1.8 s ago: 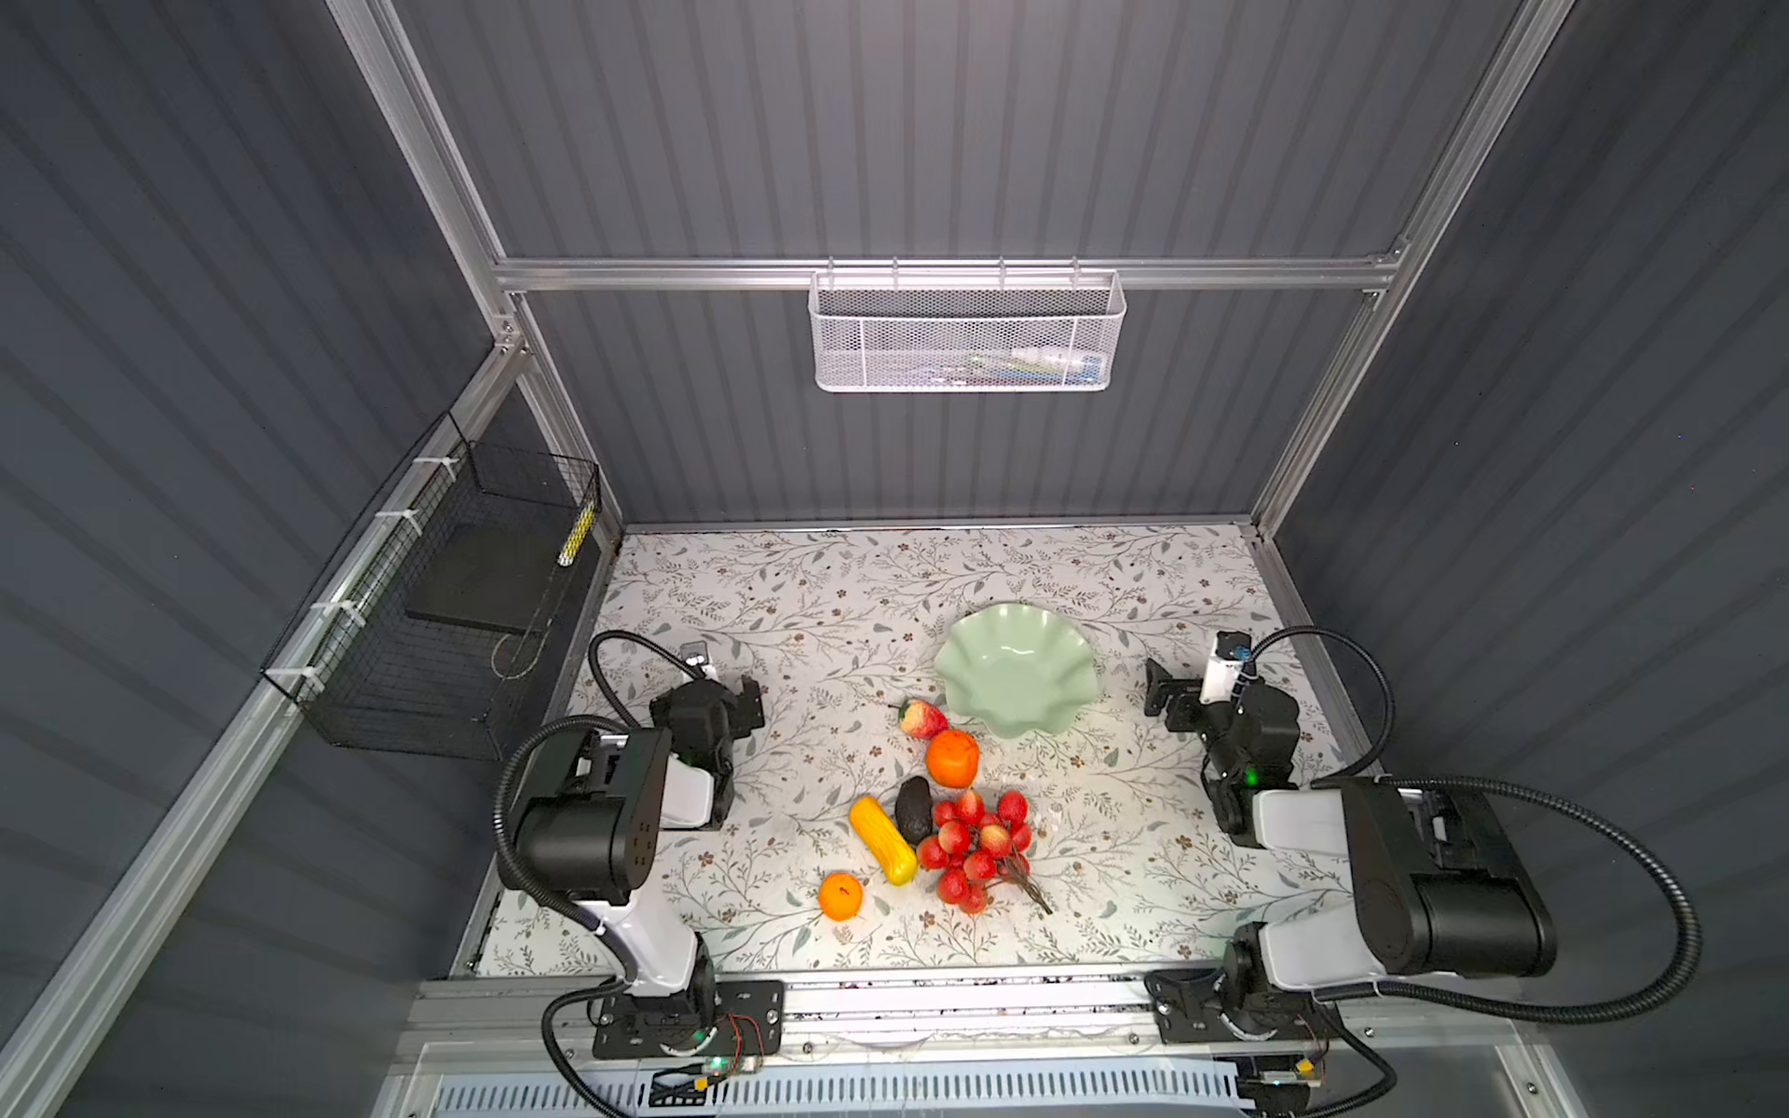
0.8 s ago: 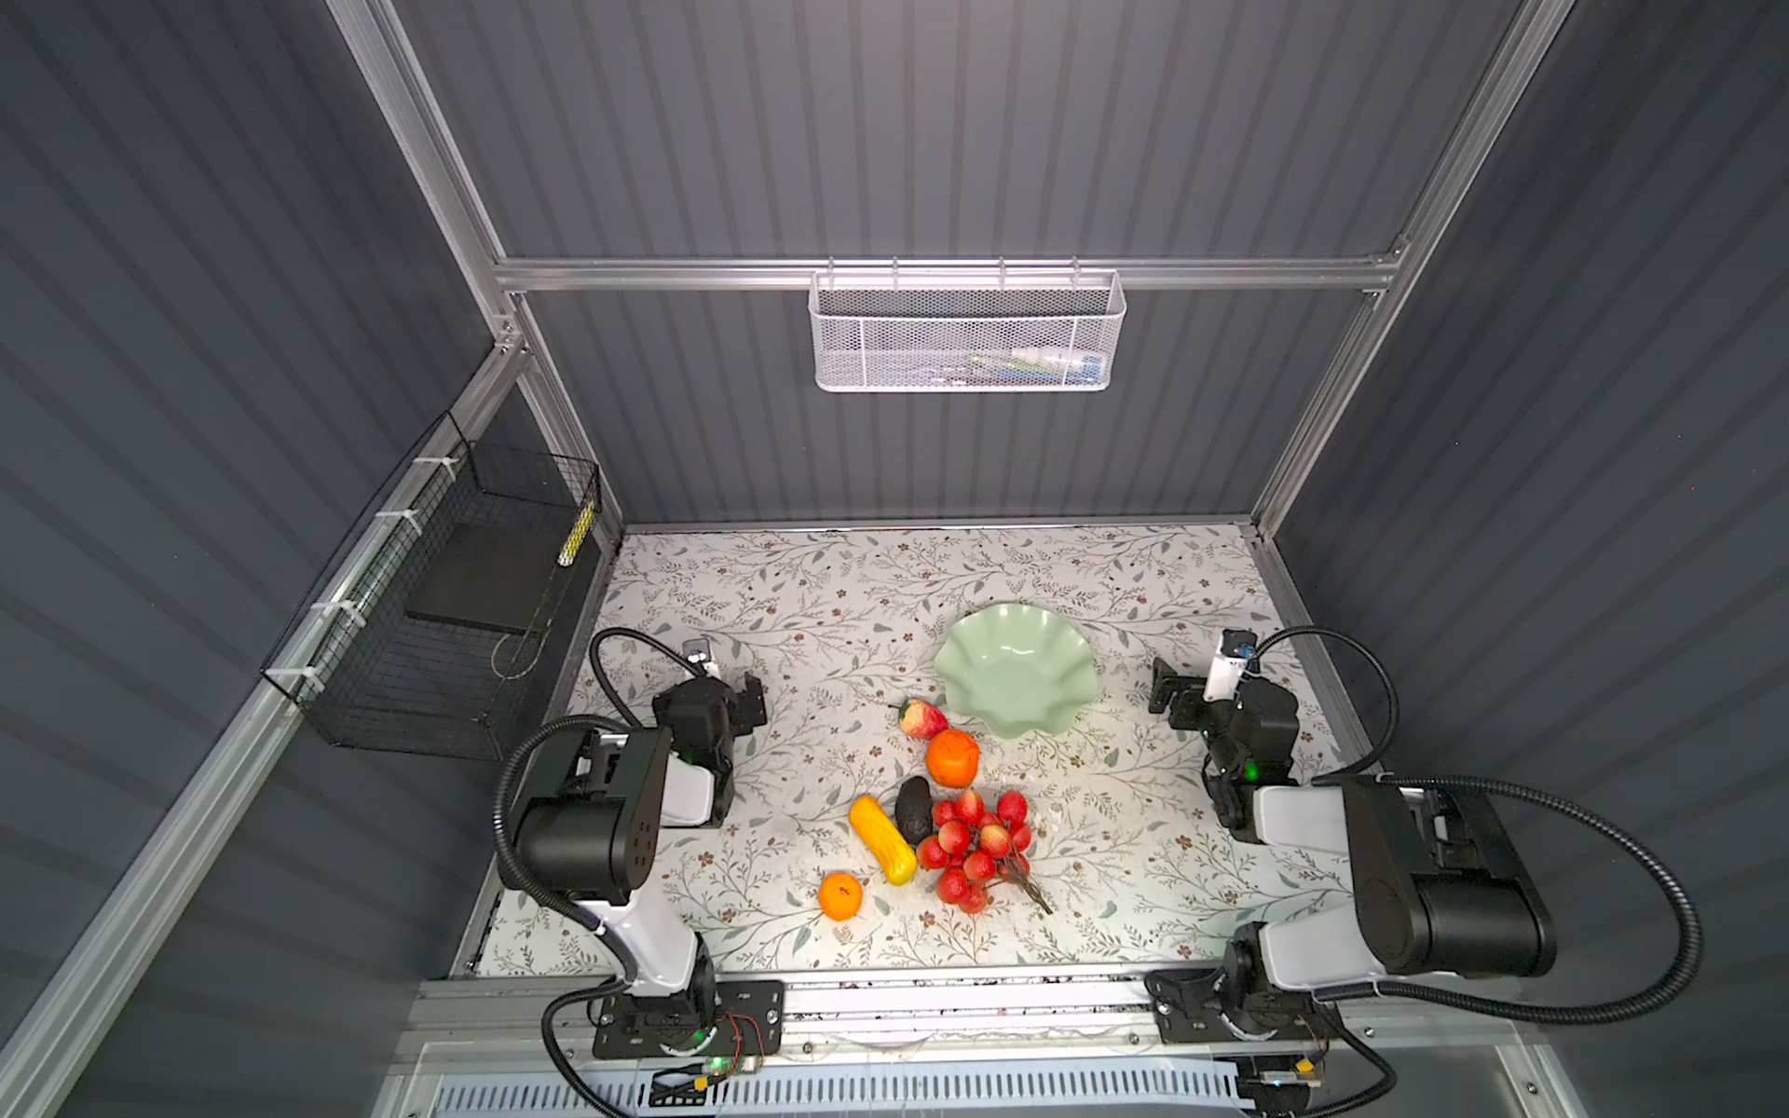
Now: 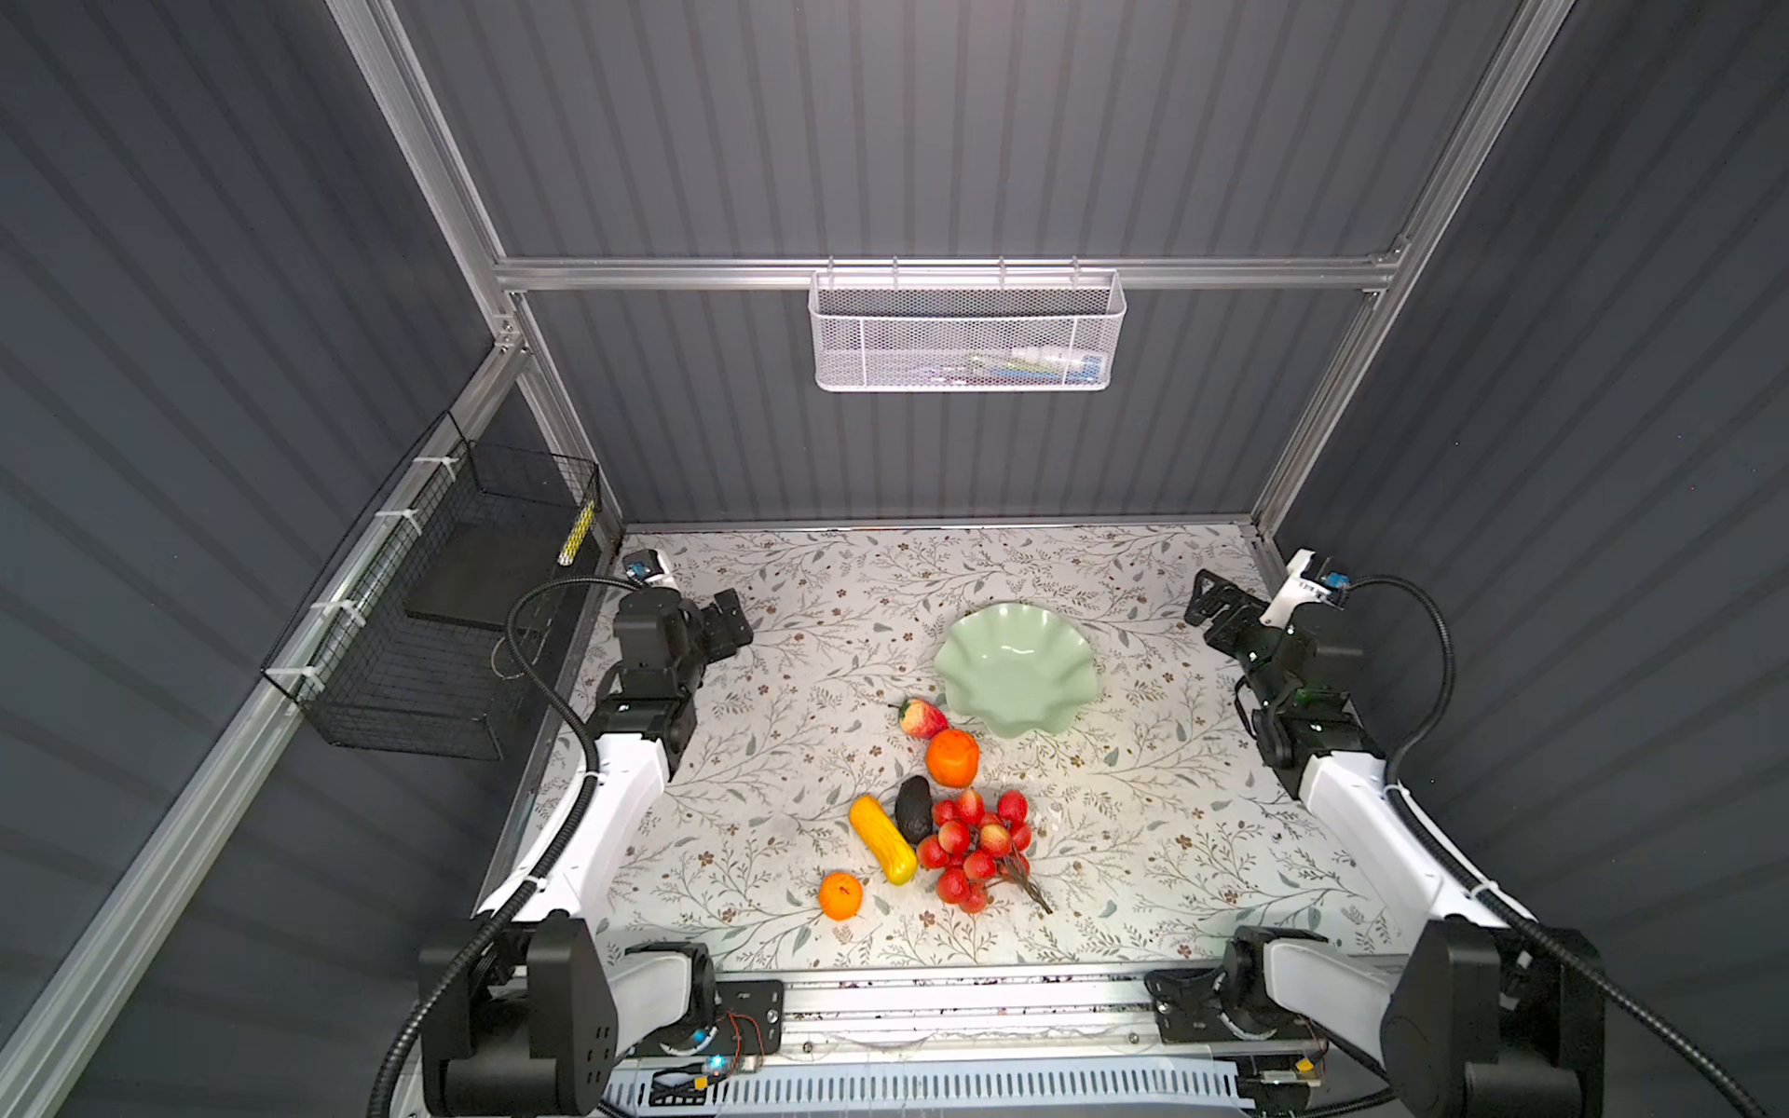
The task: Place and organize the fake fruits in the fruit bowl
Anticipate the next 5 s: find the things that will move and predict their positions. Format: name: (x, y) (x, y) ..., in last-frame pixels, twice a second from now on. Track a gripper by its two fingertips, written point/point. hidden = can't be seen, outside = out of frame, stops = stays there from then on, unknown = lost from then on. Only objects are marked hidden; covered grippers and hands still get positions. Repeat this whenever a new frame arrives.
small orange: (841, 894) (841, 894) (841, 894) (844, 897) hidden hidden (1003, 674) stops
robot's left gripper: (672, 618)/(735, 596) (776, 769)/(837, 755) (807, 857)/(869, 853) (826, 894)/(868, 893) (849, 820)/(883, 821) (980, 640)/(1010, 648) (994, 665)/(1022, 675) (965, 611)/(1026, 627) (708, 666)/(778, 638) (674, 718)/(741, 678) (652, 730)/(721, 686)
robot's right gripper: (1200, 571)/(1259, 595) (1151, 577)/(1205, 601) (1126, 581)/(1180, 602) (1127, 581)/(1181, 603) (1125, 583)/(1179, 607) (1137, 582)/(1193, 606) (1140, 598)/(1197, 621) (1127, 604)/(1182, 622) (915, 738)/(957, 715) (853, 826)/(883, 794) (844, 830)/(864, 809)

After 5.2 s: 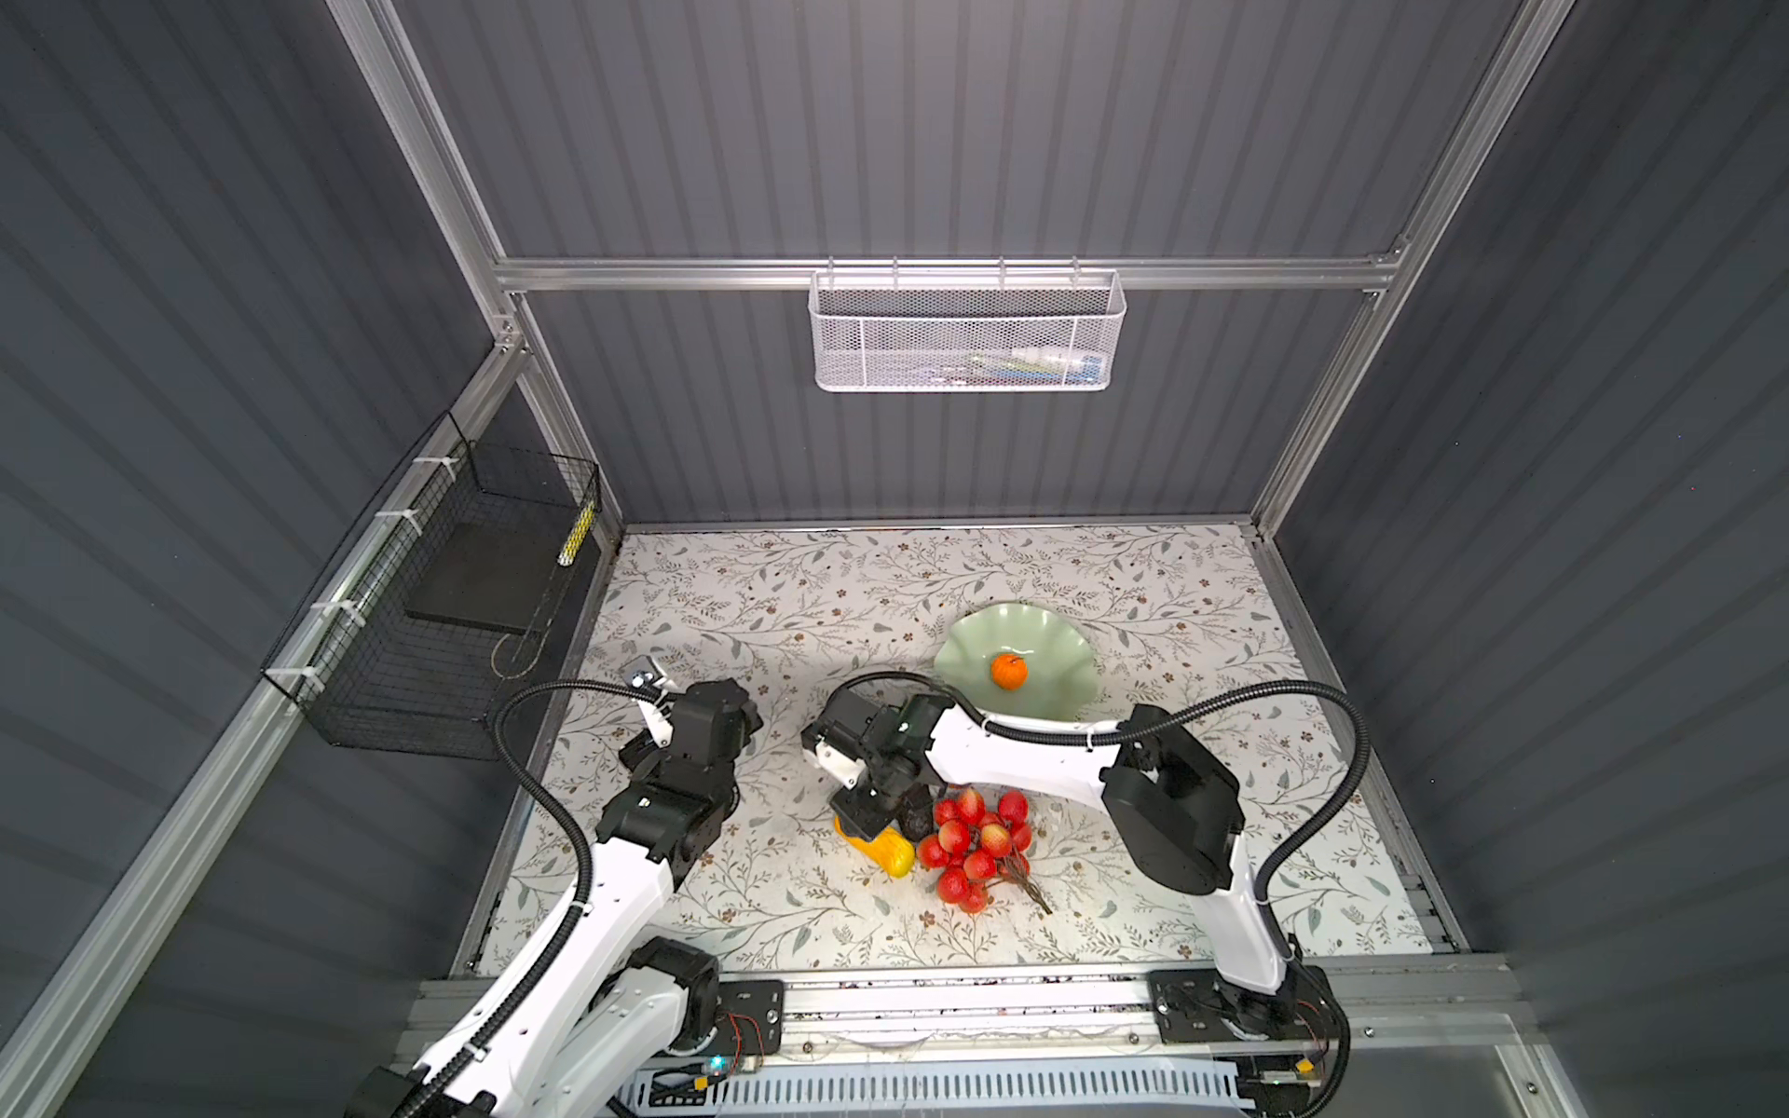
small orange: (1009, 671) (1009, 671) (1011, 670) (1017, 669) (1020, 668) (1020, 668) (1020, 668) (1021, 668) (1022, 668) (1029, 672) (1039, 692)
long yellow squash: (878, 841) (911, 707) (996, 652) (992, 670) stops
red and yellow apple: hidden (922, 718) (922, 718) (922, 718) (922, 718) (922, 718) (922, 718) (920, 707) (979, 663) (1010, 643) (1014, 653)
robot's left gripper: (650, 732)/(719, 687) (662, 727)/(731, 687) (716, 715)/(782, 685) (757, 712)/(819, 687) (816, 708)/(869, 689) (883, 717)/(931, 707) (900, 715)/(933, 708) (889, 689)/(910, 686) (977, 604)/(997, 606) (989, 617)/(1023, 620) (944, 572)/(1001, 576)
robot's right gripper: (842, 825)/(857, 810) (889, 681)/(904, 674) (980, 635)/(996, 635) (977, 643)/(993, 641) (975, 627)/(1015, 623) (1031, 574)/(1091, 574) (1046, 577)/(1107, 578) (1050, 580)/(1109, 584) (1070, 586)/(1128, 595) (1074, 599)/(1131, 609) (1069, 618)/(1126, 628)

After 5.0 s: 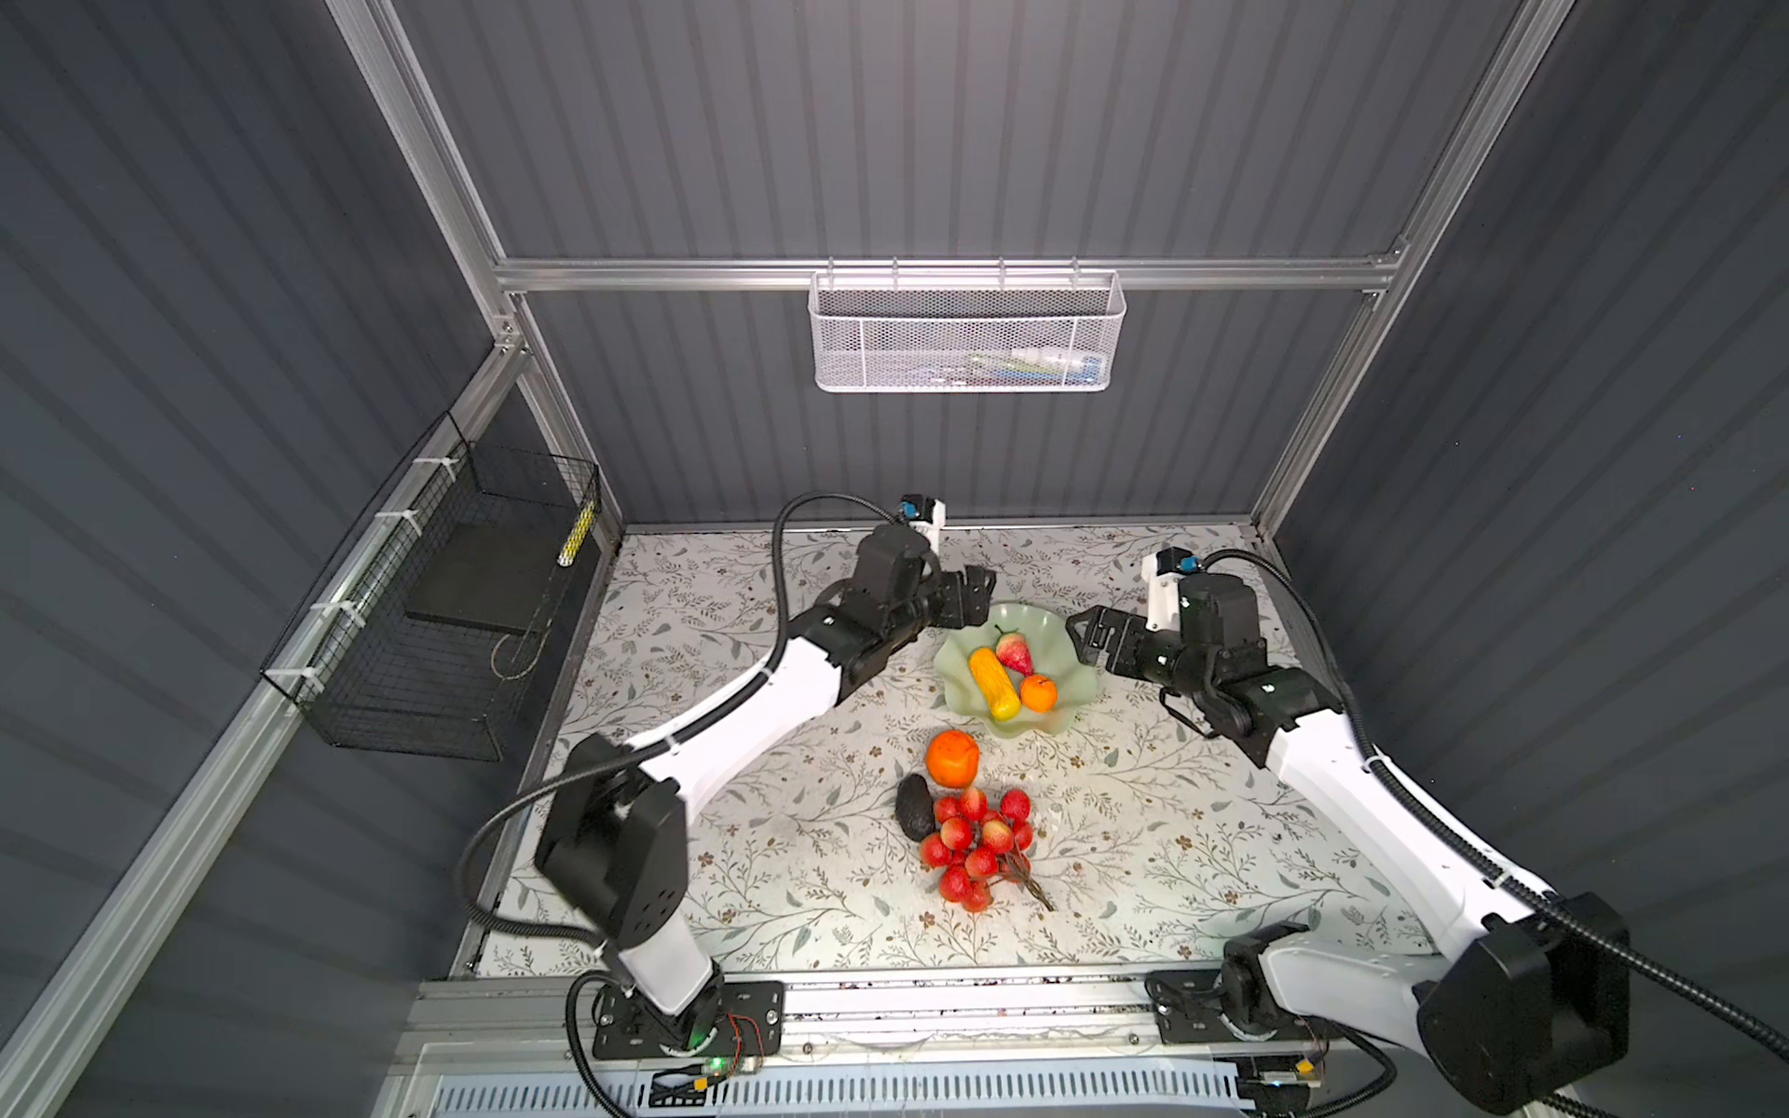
dark avocado: (914, 808) (914, 808) (914, 808) (920, 789) (958, 687) (1033, 658) (1050, 676) stops
robot's left gripper: (936, 574)/(994, 577) (849, 742)/(906, 740) (883, 789)/(933, 790) (897, 802)/(929, 803) (951, 656)/(984, 664) (1044, 639)/(1072, 650) (1042, 642)/(1086, 657) (973, 599)/(1034, 617) (916, 707)/(975, 725) (927, 734)/(979, 752) (923, 743)/(961, 755)
robot's right gripper: (1068, 619)/(1125, 628) (1059, 608)/(1116, 618) (1059, 606)/(1115, 616) (1058, 605)/(1115, 615) (1067, 604)/(1124, 616) (1128, 613)/(1189, 633) (1128, 615)/(1188, 635) (1113, 618)/(1172, 637) (1102, 609)/(1159, 628) stops

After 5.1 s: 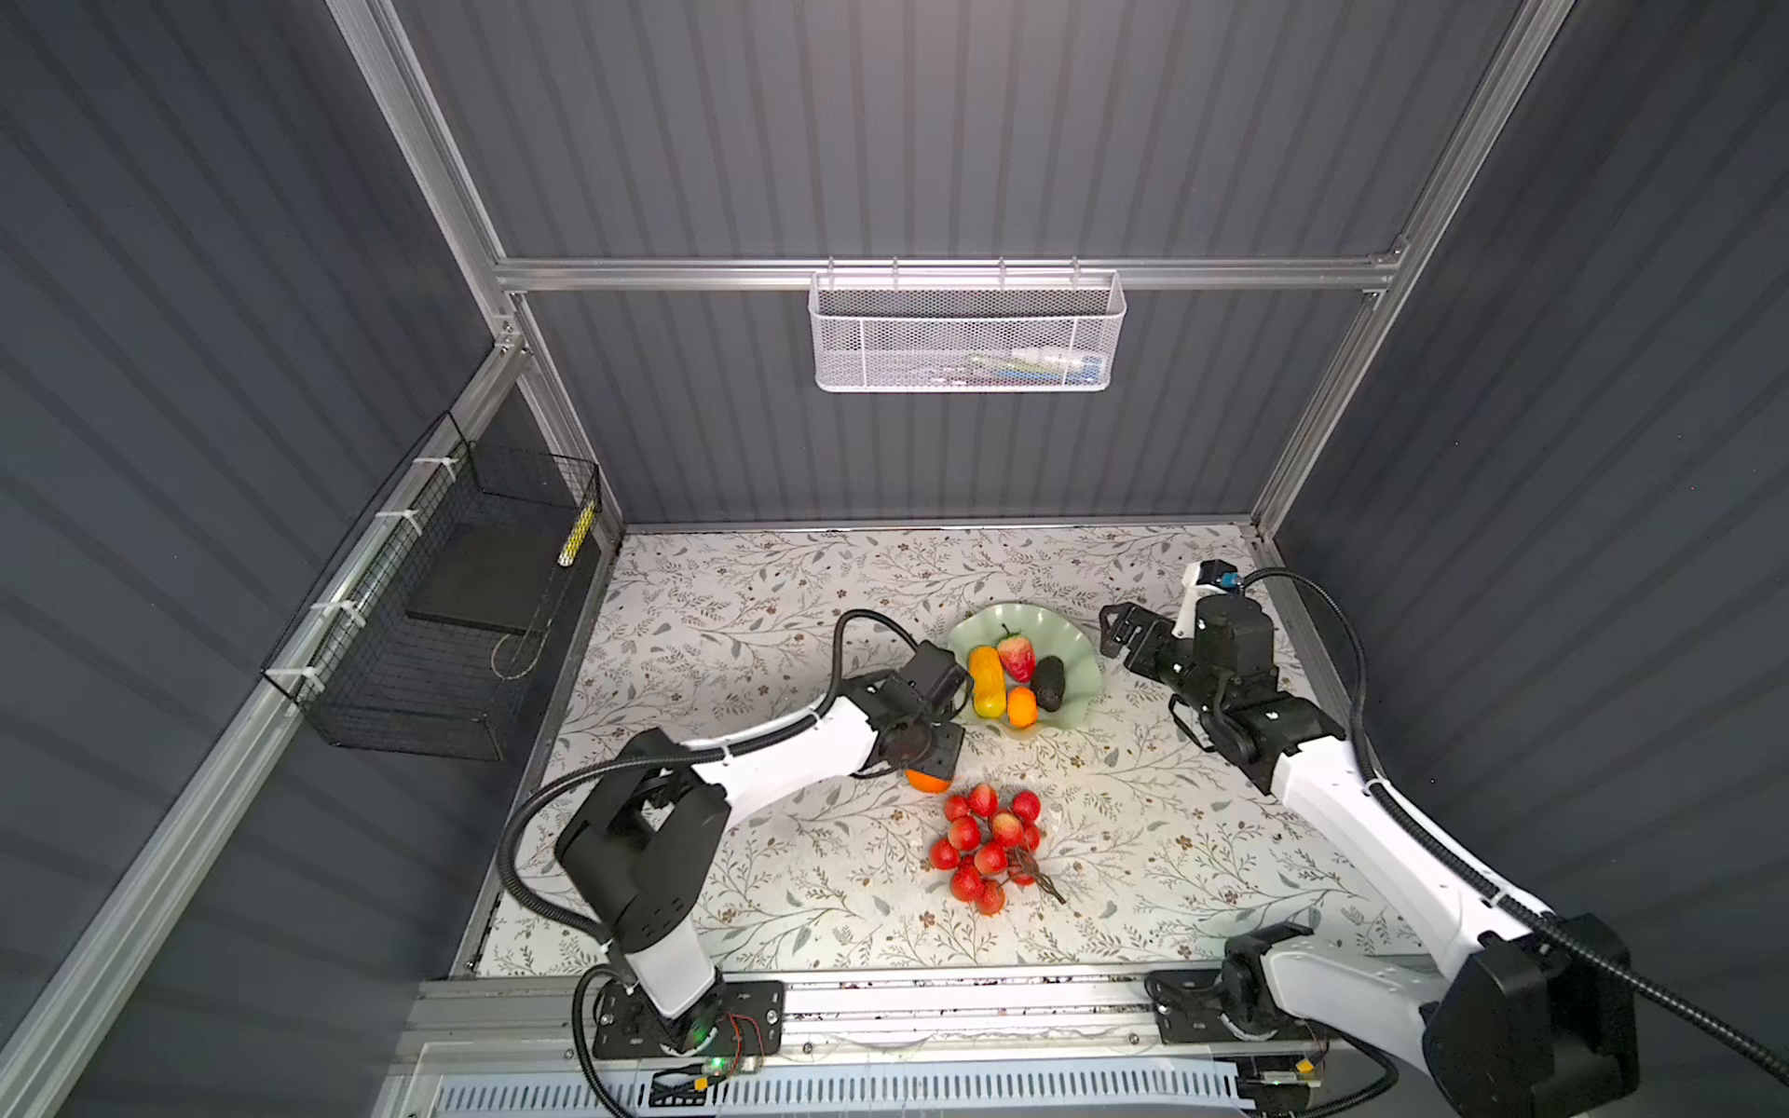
large orange: (928, 766) hidden (1017, 660) stops
bunch of red lychees: (989, 847) (989, 847) (989, 847) (989, 847) (989, 847) (989, 847) (993, 841) (1005, 803) (1023, 727) (1082, 618) (1065, 612)
robot's left gripper: (916, 743)/(954, 755) (954, 638)/(992, 651) (1008, 638)/(1041, 651) (986, 626)/(1043, 647) (837, 608)/(906, 606) (787, 654)/(858, 642) (781, 659)/(852, 645) (780, 659)/(852, 646) (785, 658)/(856, 648) (806, 654)/(877, 653) (809, 652)/(880, 653)
robot's right gripper: (1104, 607)/(1162, 626) (1101, 606)/(1157, 626) (1110, 606)/(1167, 626) (1106, 622)/(1164, 641) (1049, 781)/(1091, 780) (1038, 869)/(1067, 869) (1020, 876)/(1037, 876) (1019, 870)/(1022, 870) (1045, 769)/(1048, 768) (1085, 655)/(1087, 655) (1069, 639)/(1072, 639)

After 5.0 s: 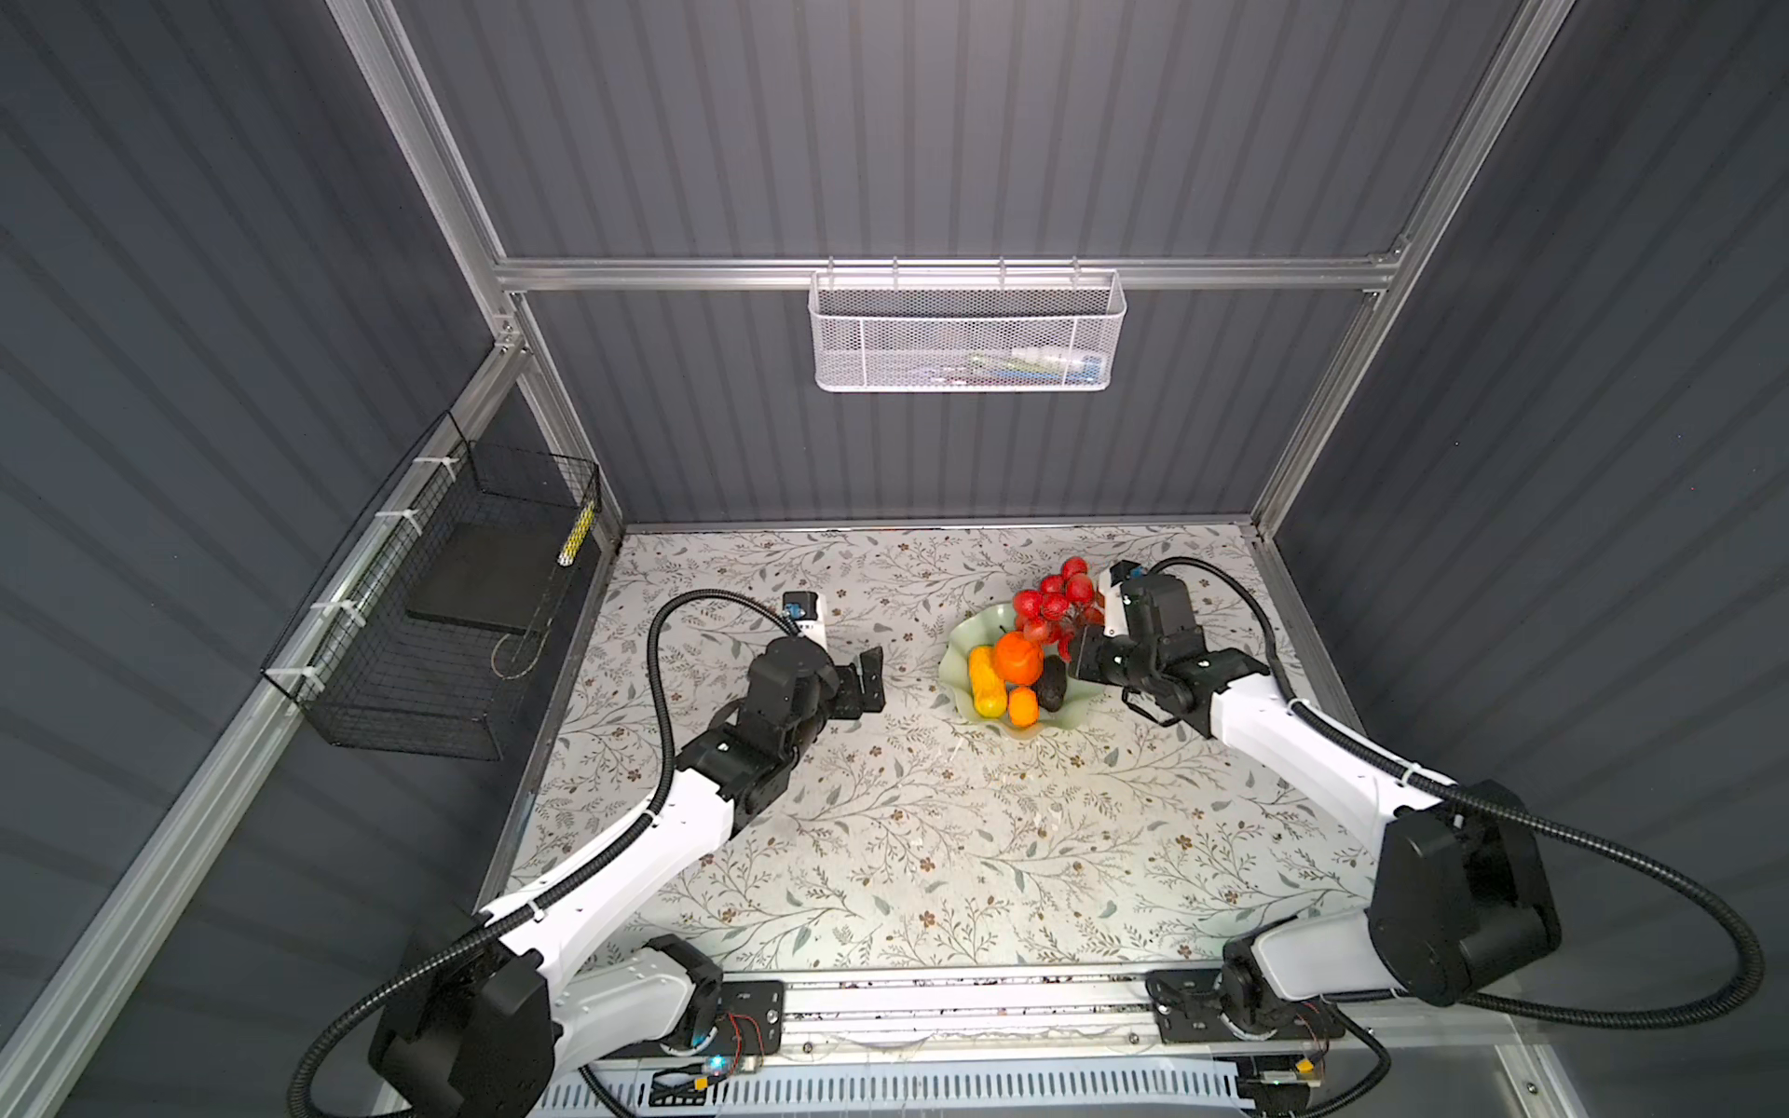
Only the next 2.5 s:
robot's left gripper: (809, 652)/(880, 653) (808, 652)/(879, 653) (788, 645)/(863, 646) (692, 684)/(767, 679) (679, 697)/(746, 688) (679, 690)/(745, 679)
robot's right gripper: (1069, 639)/(1072, 639) (1045, 656)/(1065, 661) (1052, 624)/(1108, 635) (1162, 665)/(1237, 673) (1169, 671)/(1238, 677) (1170, 655)/(1239, 660)

